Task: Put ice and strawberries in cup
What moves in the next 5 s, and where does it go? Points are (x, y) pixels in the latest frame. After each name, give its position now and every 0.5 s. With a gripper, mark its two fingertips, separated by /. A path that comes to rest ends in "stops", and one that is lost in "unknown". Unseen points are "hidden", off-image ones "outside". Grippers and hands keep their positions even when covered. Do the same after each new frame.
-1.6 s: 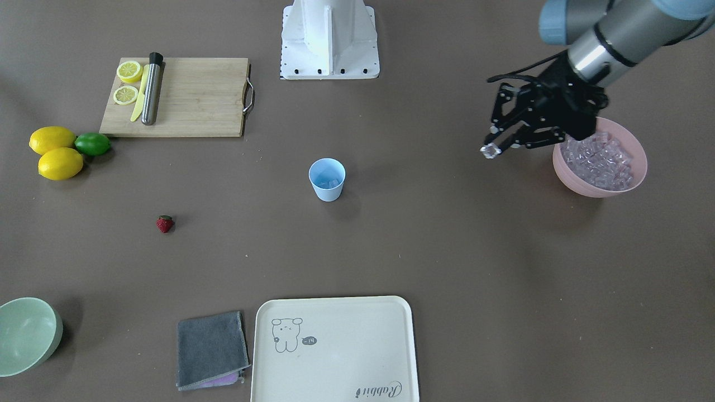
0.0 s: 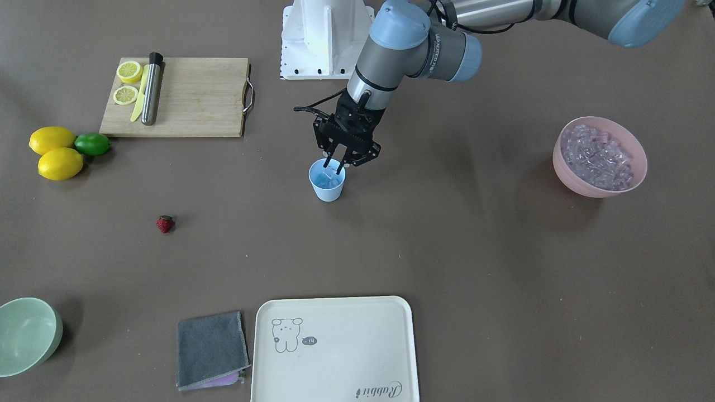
red strawberry: (165, 223) (165, 223) (165, 223) (165, 223) (165, 223) (165, 223) (165, 223) (165, 223) (164, 224) (163, 224) (178, 215)
robot's left gripper: (337, 172)/(327, 167) (342, 175)/(324, 167) (367, 176)/(327, 158) (486, 168)/(443, 150) (612, 160)/(568, 141) (636, 155)/(592, 137) (650, 155)/(605, 136) stops
robot's right gripper: outside outside outside outside (114, 197)/(62, 212) (167, 211)/(123, 224) (180, 215)/(138, 227) (180, 217)/(138, 228) (179, 219)/(142, 228) (179, 222)/(148, 230) (173, 225)/(159, 229)

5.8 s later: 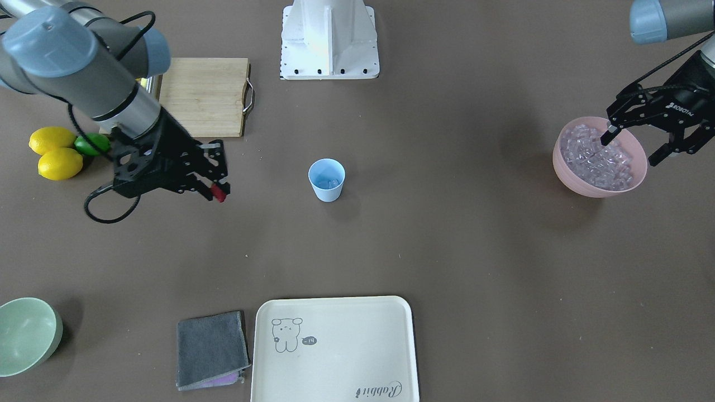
red strawberry: (218, 192) (279, 174) (322, 164) (321, 171) (321, 177) stops
robot's left gripper: (650, 162)/(605, 143) (651, 167)/(606, 149) (653, 170)/(608, 153) (653, 175)/(608, 158) (654, 176)/(609, 159) (679, 179)/(633, 165) outside/(713, 179) outside outside outside outside
robot's right gripper: (225, 193)/(211, 198) (321, 164)/(307, 169) (330, 166)/(317, 170) (330, 169)/(316, 173) (317, 181)/(275, 191) (166, 223)/(113, 233) outside outside outside outside outside

